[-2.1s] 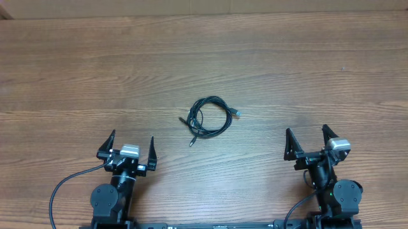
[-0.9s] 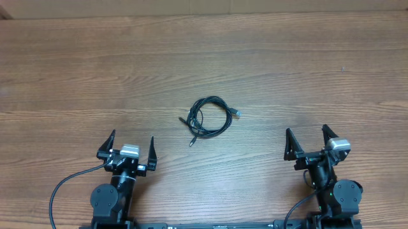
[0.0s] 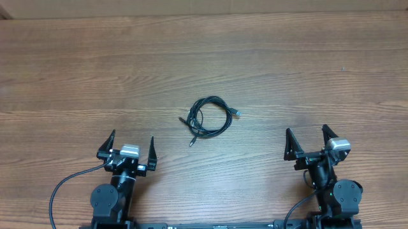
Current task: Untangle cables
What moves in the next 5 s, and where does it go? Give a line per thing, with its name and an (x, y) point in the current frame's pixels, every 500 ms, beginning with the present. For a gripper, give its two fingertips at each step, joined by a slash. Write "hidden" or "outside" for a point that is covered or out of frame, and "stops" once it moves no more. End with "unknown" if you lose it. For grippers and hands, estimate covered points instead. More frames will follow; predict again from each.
black cable bundle: (209, 118) (209, 118) (209, 118) (209, 118) (209, 118) (209, 118) (209, 118) (209, 118) (209, 118) (211, 117) (216, 105)
robot's left gripper: (116, 131)/(151, 137) (118, 130)/(153, 137) (121, 128)/(156, 137) (122, 131)/(156, 139) (129, 122)/(163, 137) (148, 90)/(178, 103) (182, 98)/(203, 104) (192, 115)/(203, 112) (192, 122)/(201, 119) (196, 124)/(196, 124) (217, 102)/(217, 102)
robot's right gripper: (288, 130)/(320, 125) (288, 130)/(320, 125) (285, 132)/(315, 126) (280, 136)/(310, 128) (287, 132)/(318, 125) (284, 103)/(315, 100) (276, 97)/(301, 96) (276, 97)/(299, 96) (276, 98)/(299, 97) (276, 97)/(299, 97) (255, 92)/(271, 98)

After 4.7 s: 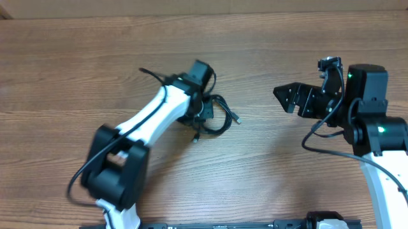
black cable bundle: (212, 116) (219, 99) (221, 93) (222, 91) (226, 93) (224, 91) (219, 88) (217, 88) (214, 88) (212, 88) (215, 90)
robot's left gripper: (201, 118)/(201, 118) (217, 97)/(217, 97) (213, 95)/(213, 95) (217, 93)/(217, 93) (227, 91)/(227, 91) (228, 81)/(229, 81) (216, 73)/(216, 73) (214, 88)/(214, 88) (211, 85)/(211, 85) (211, 83)/(211, 83) (210, 90)/(210, 90)
robot's right gripper: (275, 91)/(297, 94) (248, 96)/(262, 102) (234, 81)/(240, 86) (221, 80)/(225, 86) (220, 78)/(223, 83) (220, 77)/(223, 80) (226, 85)/(226, 85) (240, 72)/(241, 74) (223, 82)/(228, 88) (214, 86)/(214, 86) (253, 68)/(253, 68)

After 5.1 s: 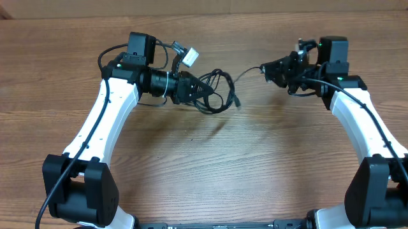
black cable bundle: (217, 91) (231, 62) (224, 75) (206, 110) (205, 113) (208, 109) (211, 105) (215, 92) (199, 99) (183, 110) (185, 112)
robot's left gripper: (212, 90)/(212, 90) (219, 62)/(219, 62) (218, 60)/(218, 60) (202, 91)/(202, 91) (202, 94)/(202, 94) (202, 95)/(202, 94) (197, 91)/(197, 91) (192, 78)/(192, 78) (172, 87)/(172, 87) (192, 74)/(192, 74) (188, 95)/(202, 93)
robot's right gripper: (260, 69)/(260, 69) (255, 79)/(266, 94) (263, 72)/(273, 82) (226, 99)/(242, 96) (198, 122)/(210, 111) (201, 111)/(203, 109) (231, 93)/(231, 93) (258, 95)/(258, 95) (269, 88)/(276, 91) (258, 91)/(272, 96) (259, 90)/(274, 97)

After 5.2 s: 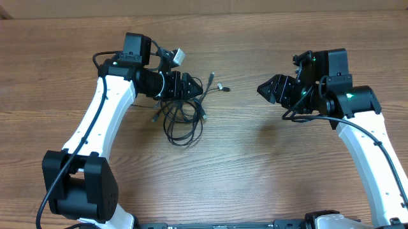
black cable bundle: (186, 113) (185, 113) (185, 113) (185, 113) (188, 109) (202, 89) (204, 94) (200, 104) (202, 109) (205, 112) (209, 113)
robot's left gripper: (189, 93)/(202, 91) (179, 101)/(191, 99) (178, 106)/(185, 105) (180, 103)/(182, 103) (180, 113)/(182, 113) (200, 84)/(200, 84) (203, 81)/(203, 81) (199, 90)/(199, 90) (204, 99)/(204, 99) (198, 99)/(198, 99) (181, 89)/(184, 89)
robot's right gripper: (259, 90)/(275, 97) (259, 90)/(276, 97) (259, 90)/(276, 97) (259, 91)/(276, 98) (259, 91)/(276, 98) (256, 83)/(271, 89) (228, 92)/(239, 98) (225, 93)/(237, 103) (221, 100)/(229, 106) (230, 109)/(230, 109) (239, 104)/(239, 104)

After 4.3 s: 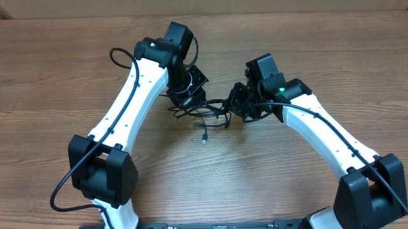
black cable bundle: (204, 111) (208, 113) (211, 114) (214, 115) (214, 114) (216, 110) (218, 109) (201, 100) (187, 91) (185, 86) (186, 85)
robot's left gripper: (205, 100)/(205, 100) (175, 88)/(175, 88) (189, 95)/(211, 96) (190, 98)/(210, 99) (194, 101)/(211, 103) (212, 96)/(219, 99) (212, 105)/(213, 105) (195, 79)/(195, 79) (179, 84)/(179, 84) (168, 78)/(168, 78) (171, 78)/(171, 78)
robot's right gripper: (225, 107)/(225, 107) (241, 104)/(241, 104) (239, 104)/(239, 104) (239, 104)/(239, 104) (239, 105)/(239, 105) (239, 106)/(239, 106) (240, 106)/(246, 108) (221, 92)/(235, 95) (206, 94)/(218, 93) (192, 82)/(207, 89) (197, 92)/(207, 96)

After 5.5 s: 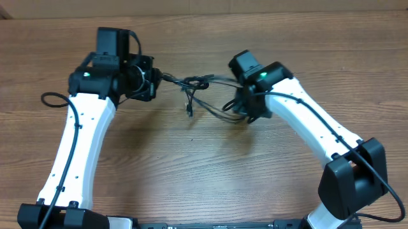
black cable bundle: (201, 92) (245, 106) (239, 105) (234, 104) (228, 104) (225, 100) (221, 96) (216, 88) (204, 73) (197, 89) (190, 105)
robot's left gripper: (159, 76)/(159, 75) (137, 78)/(137, 78) (169, 77)/(185, 72) (200, 86)/(210, 92) (231, 98)/(237, 106) (233, 110)/(239, 116) (235, 122)/(236, 124) (190, 91)/(190, 91) (168, 52)/(168, 52) (145, 52)/(145, 52) (138, 61)/(138, 61)
robot's right gripper: (249, 112)/(249, 112) (263, 105)/(263, 105) (222, 81)/(222, 81) (228, 83)/(228, 83) (228, 83)/(228, 83) (230, 82)/(230, 82) (224, 65)/(224, 65) (269, 74)/(269, 74) (291, 90)/(291, 90) (314, 88)/(314, 88) (318, 73)/(324, 80)

